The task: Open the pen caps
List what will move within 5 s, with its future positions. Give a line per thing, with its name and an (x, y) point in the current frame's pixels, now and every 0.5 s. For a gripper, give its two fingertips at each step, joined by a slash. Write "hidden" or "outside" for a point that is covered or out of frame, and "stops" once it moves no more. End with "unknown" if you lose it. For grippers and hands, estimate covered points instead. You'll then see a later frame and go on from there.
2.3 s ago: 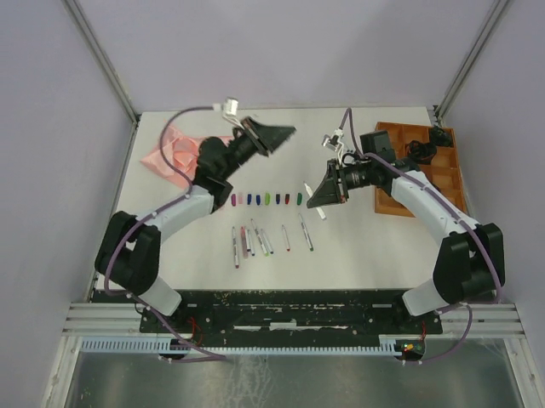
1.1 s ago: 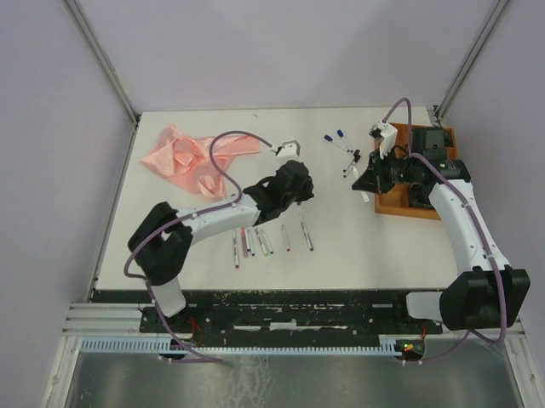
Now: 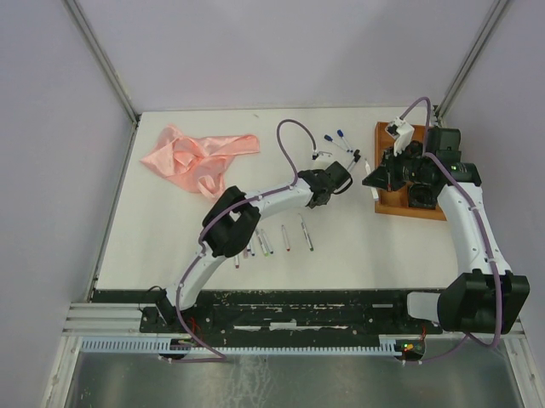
white pen with light blue tip: (372, 180) (371, 180) (368, 182) (359, 187) (335, 207) (326, 221) (322, 226) (318, 227) stops
robot's left gripper: (308, 197)/(310, 197) (303, 196)/(312, 198) (305, 187)/(314, 188) (274, 187)/(289, 188) (242, 206)/(262, 207) (235, 208)/(254, 208) (235, 209)/(254, 207) (235, 209)/(254, 207) (235, 208)/(253, 207) (238, 207)/(255, 208) (234, 209)/(252, 210)
robot's right gripper: (366, 180)/(366, 180) (366, 180)/(366, 180) (363, 181)/(363, 181) (354, 186)/(354, 186) (331, 208)/(331, 208) (319, 228)/(319, 228) (318, 229)/(319, 229) (315, 229)/(319, 229) (314, 228)/(319, 228) (324, 202)/(329, 201) (329, 163)/(352, 149)

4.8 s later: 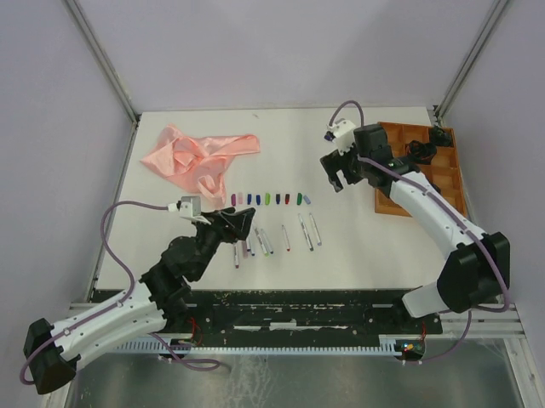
white pen with blue tip: hidden hidden (339, 145) (339, 145) (339, 145) (338, 147) (334, 154) (328, 161) (322, 169) (314, 178) (309, 184)
blue pen cap: (328, 138) (328, 138) (328, 138) (328, 138) (328, 137) (328, 138) (324, 142) (318, 146) (312, 151) (305, 161) (301, 168)
robot's left gripper: (235, 207)/(253, 208) (233, 211)/(251, 212) (232, 213)/(251, 214) (233, 215)/(252, 215) (233, 215)/(252, 215) (233, 215)/(251, 215) (239, 214)/(256, 217) (264, 201)/(277, 206) (294, 171)/(299, 174) (305, 159)/(307, 161) (306, 157)/(307, 158)
robot's right gripper: (331, 180)/(355, 164) (332, 159)/(352, 152) (330, 147)/(342, 141) (334, 147)/(344, 142) (334, 150)/(342, 146) (338, 150)/(338, 150) (337, 158)/(337, 158) (330, 162)/(330, 162) (325, 174)/(325, 174) (313, 183)/(313, 183) (311, 186)/(311, 186)

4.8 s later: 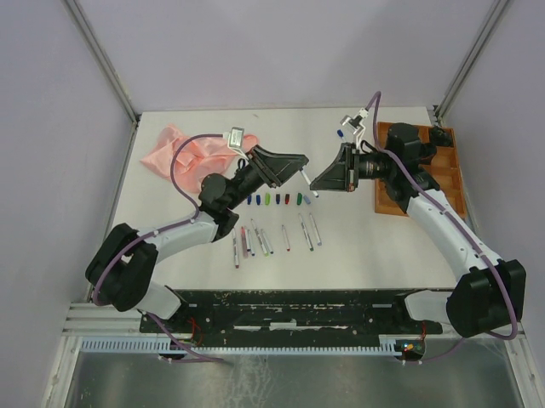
white pen with blue tip: (309, 183) (309, 185) (311, 189) (312, 193) (307, 189) (311, 197) (326, 190) (343, 179) (358, 170) (371, 164) (372, 163)
blue pen cap: (301, 167) (301, 169) (302, 173) (306, 176) (287, 144) (259, 119) (259, 150) hidden hidden hidden hidden
robot's left gripper: (305, 156)/(307, 158) (307, 159)/(307, 159) (310, 164)/(311, 164) (314, 170)/(315, 170) (293, 124)/(293, 124) (258, 103)/(259, 103) (273, 151)/(274, 151) (305, 185)/(307, 185) (322, 190)/(323, 190) (324, 197)/(326, 197) (316, 198)/(317, 198)
robot's right gripper: (311, 185)/(311, 185) (311, 188)/(311, 188) (310, 198)/(311, 192) (308, 198)/(308, 198) (302, 188)/(302, 188) (307, 203)/(307, 203) (323, 192)/(323, 192) (341, 180)/(341, 180) (356, 171)/(356, 171) (368, 164)/(368, 164) (370, 164)/(370, 164)

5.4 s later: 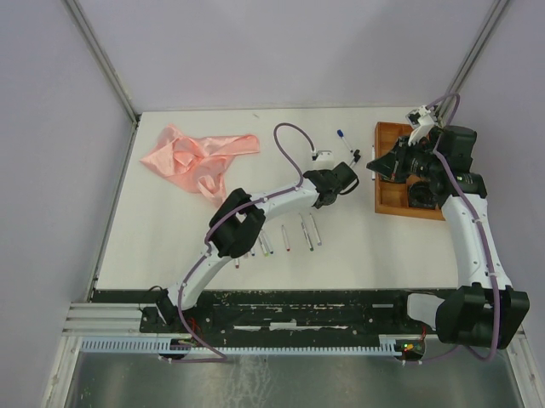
white pen with blue tip: (373, 163) (373, 163) (373, 163) (369, 165) (341, 193) (333, 225) (330, 230) stops
robot's left gripper: (314, 197)/(317, 196) (313, 197)/(319, 196) (314, 191)/(322, 191) (290, 181)/(305, 181) (251, 212)/(272, 216) (236, 218)/(258, 221) (236, 220)/(258, 221) (236, 221)/(258, 222) (235, 220)/(257, 221) (234, 219)/(256, 220) (231, 220)/(252, 222)
robot's right gripper: (370, 164)/(370, 164) (370, 164)/(370, 164) (369, 164)/(369, 164) (366, 166)/(366, 166) (338, 196)/(338, 196) (330, 229)/(330, 229) (328, 233)/(328, 233) (325, 230)/(328, 230) (324, 229)/(327, 229) (323, 221)/(328, 220) (335, 179)/(342, 175)

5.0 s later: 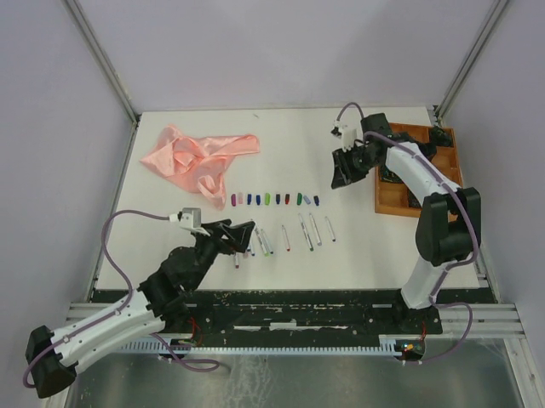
white pen with blue tip: hidden hidden (347, 144) (347, 144) (343, 145) (337, 138) (332, 145) (330, 156) (322, 167) (319, 174) (318, 179)
blue pen cap: hidden hidden (340, 133) (340, 133) (336, 135) (330, 125) (324, 128) (321, 136) (312, 148) (309, 156) (309, 161)
robot's left gripper: (232, 219)/(252, 221) (230, 224)/(250, 225) (231, 225)/(251, 226) (232, 226)/(254, 227) (232, 226)/(254, 227) (241, 219)/(258, 223) (262, 185)/(272, 191) (295, 157)/(298, 163) (308, 146)/(309, 150) (312, 150)/(312, 152) (314, 155)/(314, 155)
robot's right gripper: (332, 187)/(339, 184) (343, 152)/(352, 148) (343, 147)/(352, 144) (345, 147)/(350, 146) (345, 147)/(345, 147) (337, 142)/(337, 142) (332, 150)/(332, 150) (332, 162)/(332, 162) (324, 173)/(324, 173) (321, 178)/(321, 178) (321, 182)/(321, 181)

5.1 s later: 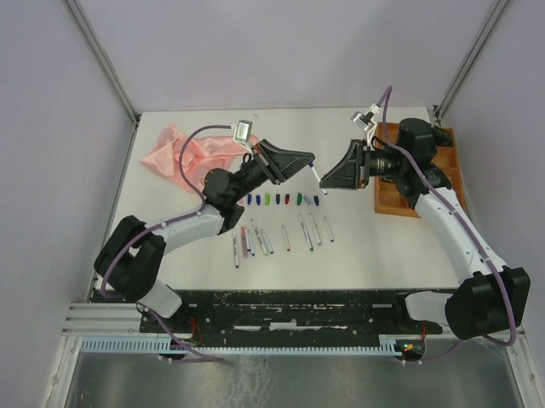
white pen with blue tip: (318, 179) (326, 196) (321, 188) (315, 177) (311, 174) (311, 175) (326, 185) (353, 169) (369, 163) (373, 160) (375, 159)
blue pen cap: (309, 161) (318, 179) (312, 171) (307, 160) (301, 155) (282, 134) (233, 100) (289, 164) hidden hidden hidden
robot's left gripper: (314, 155)/(314, 156) (321, 171)/(322, 172) (314, 164)/(315, 165) (306, 150)/(308, 150) (301, 147)/(302, 148) (262, 104)/(263, 104) (223, 91)/(224, 91) (294, 167)/(296, 166) (326, 182)/(329, 182) (330, 192)/(332, 192) (326, 198)/(329, 198)
robot's right gripper: (321, 183)/(321, 181) (316, 195)/(317, 190) (314, 194)/(314, 194) (309, 181)/(309, 181) (306, 178)/(306, 178) (307, 185)/(307, 185) (325, 187)/(325, 187) (350, 172)/(350, 172) (365, 165)/(365, 165) (370, 164)/(370, 164) (371, 163)/(371, 163)

